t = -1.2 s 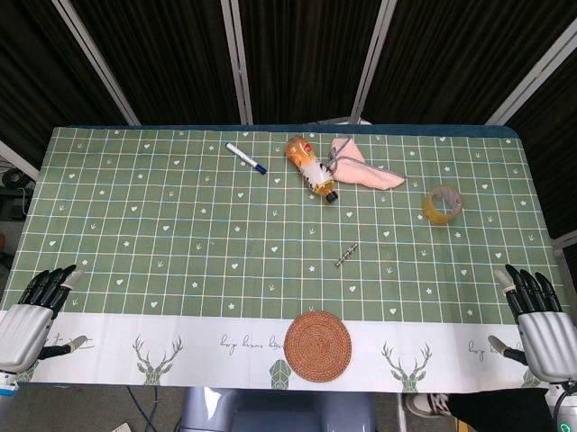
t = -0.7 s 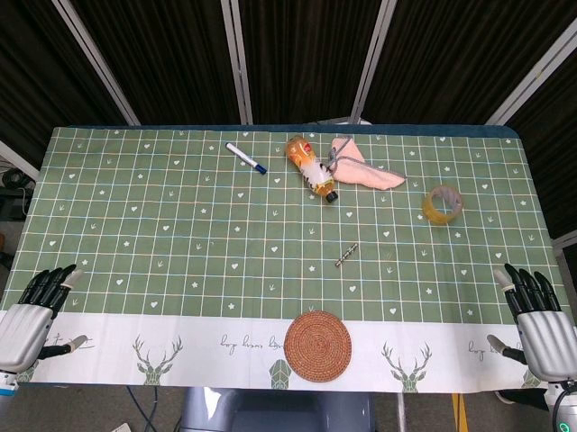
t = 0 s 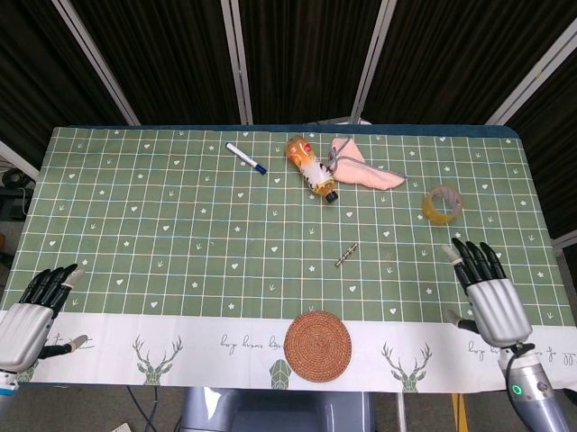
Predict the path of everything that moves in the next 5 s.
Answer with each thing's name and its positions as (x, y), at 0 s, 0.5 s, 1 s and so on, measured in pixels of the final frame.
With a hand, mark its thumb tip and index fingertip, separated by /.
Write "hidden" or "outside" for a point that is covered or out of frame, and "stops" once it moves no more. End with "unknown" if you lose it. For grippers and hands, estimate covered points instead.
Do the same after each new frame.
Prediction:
right robot hand: (448, 312)/(444, 247) (376, 292)/(368, 230) (357, 275)/(351, 217) (349, 267)/(345, 212) (344, 265)/(342, 211) (342, 265)/(340, 211) (338, 262)/(337, 208) (334, 260)/(334, 206) (331, 257)/(330, 203) (335, 254)/(332, 208) (359, 253)/(359, 230)

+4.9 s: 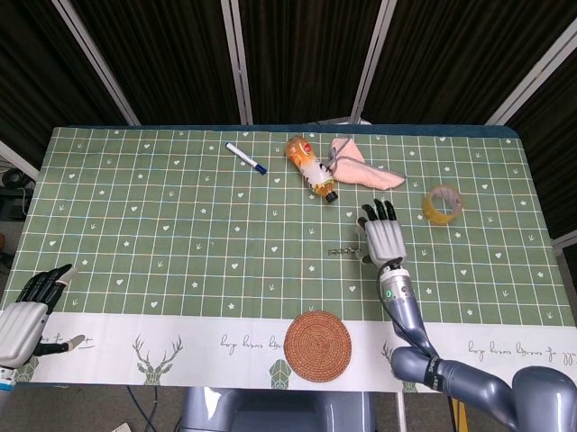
small metal rod: (343, 251) (343, 251) (343, 251) (343, 251) (343, 251) (340, 251) (342, 245) (357, 238) (380, 237) (391, 239) hidden
right robot hand: (358, 253)/(357, 228) (360, 255)/(360, 235) (358, 255)/(357, 236) (357, 255)/(356, 240) (355, 255)/(354, 244) (352, 254)/(352, 246) (356, 249)/(355, 242) (369, 243)/(366, 235) (384, 242)/(379, 234) (392, 244)/(388, 235) (405, 246)/(400, 237)

